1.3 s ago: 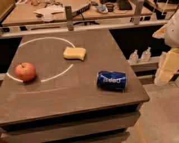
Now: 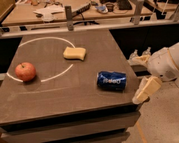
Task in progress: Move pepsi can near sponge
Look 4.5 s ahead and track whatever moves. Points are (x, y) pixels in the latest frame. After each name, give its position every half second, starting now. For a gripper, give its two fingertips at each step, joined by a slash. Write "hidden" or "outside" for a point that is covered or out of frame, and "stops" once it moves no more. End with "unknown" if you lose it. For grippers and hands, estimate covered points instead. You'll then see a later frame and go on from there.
blue Pepsi can: (112, 80) (111, 81) (111, 82) (108, 75) (108, 62) (107, 52) (101, 53) (96, 55) (94, 56) (93, 58)
robot gripper: (132, 59)/(135, 102) (124, 65)/(122, 102) (118, 67)/(114, 95) (113, 66)/(110, 84) (113, 55)/(109, 68) (112, 46)/(107, 57) (105, 47)/(101, 58) (99, 49)/(96, 59) (98, 49)/(94, 60) (110, 42)/(100, 65)

